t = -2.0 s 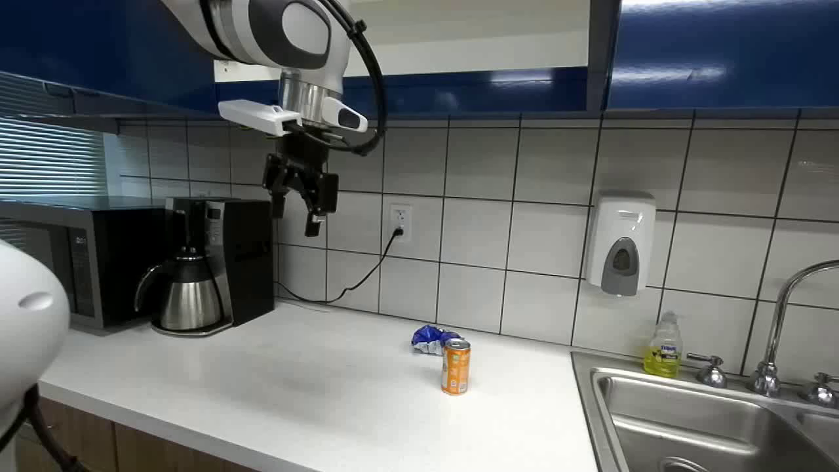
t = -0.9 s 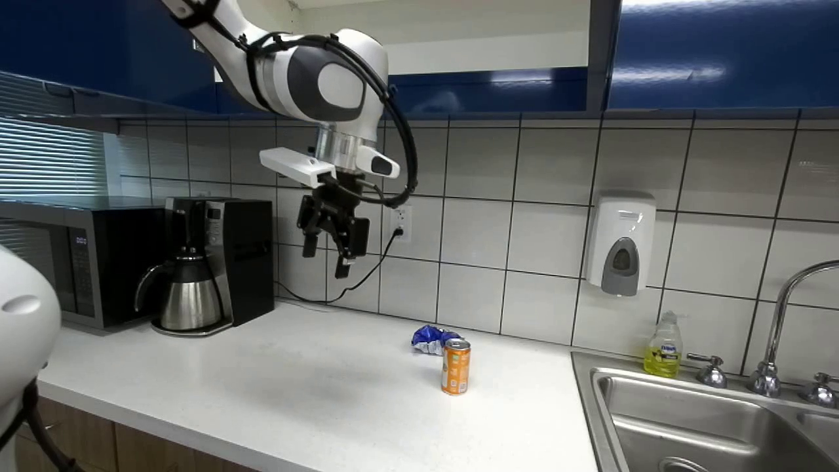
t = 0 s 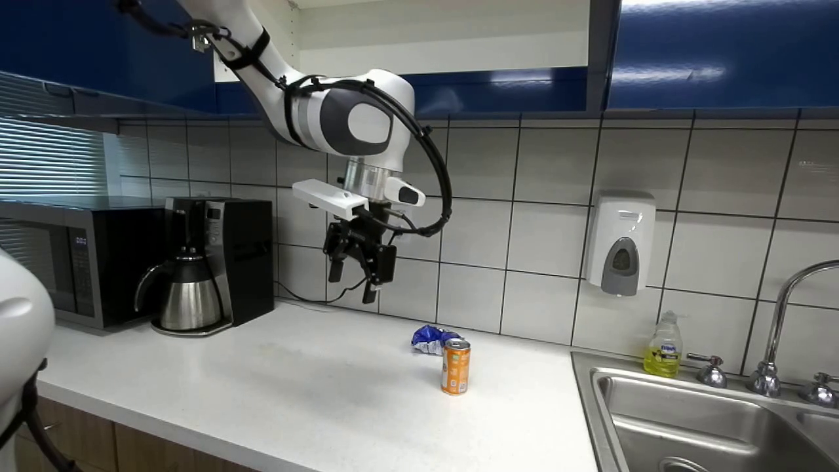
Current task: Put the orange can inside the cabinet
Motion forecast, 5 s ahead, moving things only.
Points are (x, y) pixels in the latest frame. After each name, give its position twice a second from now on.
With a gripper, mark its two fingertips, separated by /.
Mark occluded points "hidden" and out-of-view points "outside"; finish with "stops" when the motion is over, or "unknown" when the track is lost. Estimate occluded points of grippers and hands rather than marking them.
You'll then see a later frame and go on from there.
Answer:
gripper: (369, 302)/(335, 284) (383, 316)/(349, 297) (410, 331)/(375, 312) (418, 334)/(383, 315) (418, 334)/(382, 315) (419, 337)/(383, 319) (426, 348)/(390, 330) (446, 359)/(410, 342) (454, 373)/(418, 357) (461, 374)/(425, 359) (464, 372)/(428, 358)

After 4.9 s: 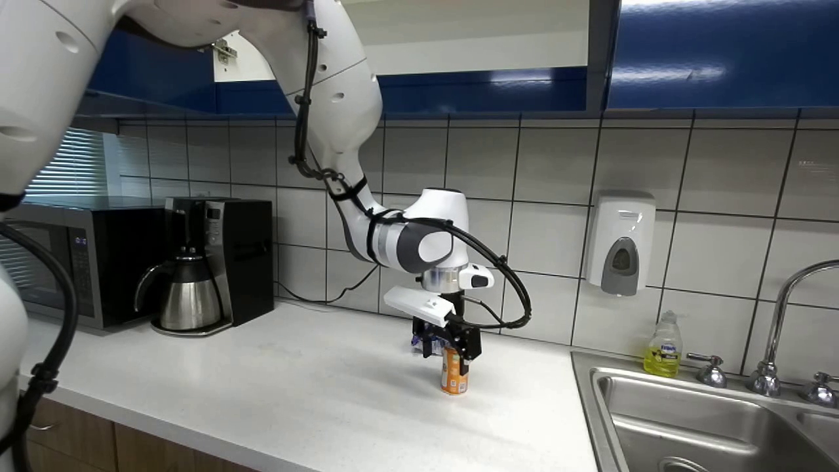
orange can: (455, 367) (455, 367) (455, 367) (455, 367) (455, 367) (455, 367) (455, 367) (451, 366) (446, 365) (439, 359) (434, 347)
gripper: (464, 372)/(428, 358) (466, 373)/(431, 359) (470, 372)/(435, 358) (469, 371)/(435, 357) (469, 371)/(436, 358) (471, 370)/(438, 357) (469, 369)/(440, 358) (465, 369)/(443, 361) (461, 369)/(439, 360) (452, 364)/(430, 355) (449, 352)/(427, 344)

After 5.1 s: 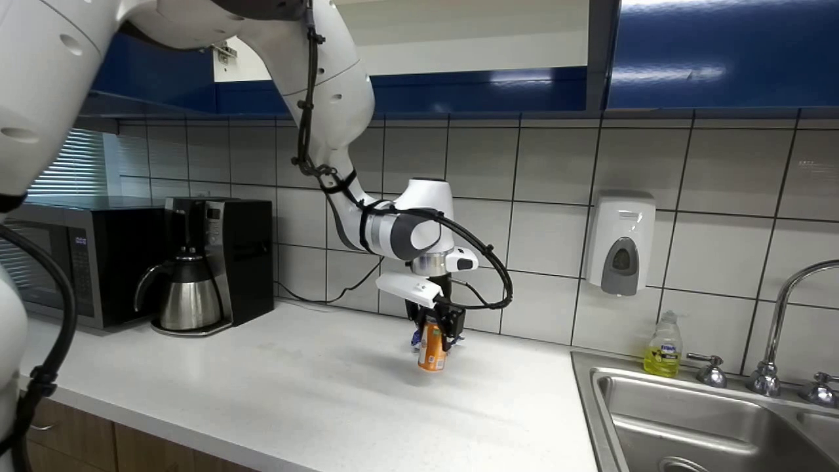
orange can: (433, 344) (418, 329) (402, 313) (387, 298) (376, 278) (364, 241) (355, 201) (353, 160) (350, 132) (348, 114) (346, 98)
gripper: (447, 349)/(425, 340) (434, 334)/(411, 327) (416, 318)/(393, 311) (402, 304)/(379, 297) (391, 283)/(367, 277) (380, 247)/(354, 241) (372, 205)/(346, 201) (370, 165)/(344, 162) (367, 135)/(342, 133) (364, 120)/(340, 118) (362, 105)/(338, 103)

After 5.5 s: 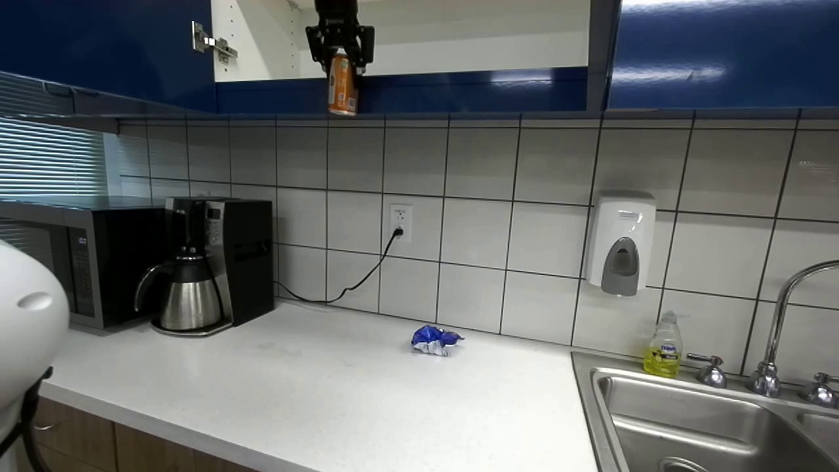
orange can: (343, 83) (343, 68) (344, 54) (344, 49) (344, 44) (346, 43) (350, 48) (355, 54) (366, 63) (369, 63) (378, 62)
gripper: (359, 88)/(335, 87) (359, 70)/(335, 69) (359, 58)/(336, 58) (357, 49)/(335, 50) (357, 43)/(335, 44) (361, 47)/(340, 48) (364, 52)/(344, 52) (369, 59)/(348, 60) (378, 78)/(350, 78) (380, 75)/(352, 76) (392, 77)/(363, 78)

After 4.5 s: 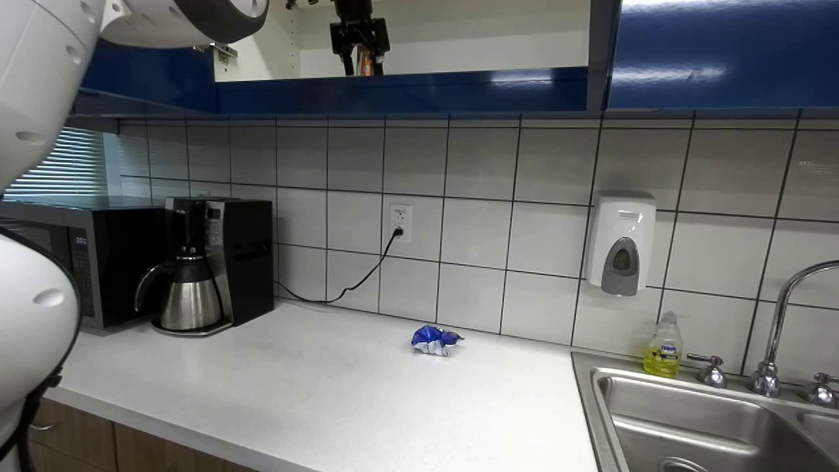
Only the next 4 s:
gripper: (380, 75)/(352, 76) (391, 77)/(362, 78) (396, 74)/(366, 75) (397, 70)/(365, 72) (400, 66)/(366, 68) (393, 69)/(356, 71) (386, 95)/(345, 94) (375, 160)/(331, 155) (363, 229)/(320, 220)

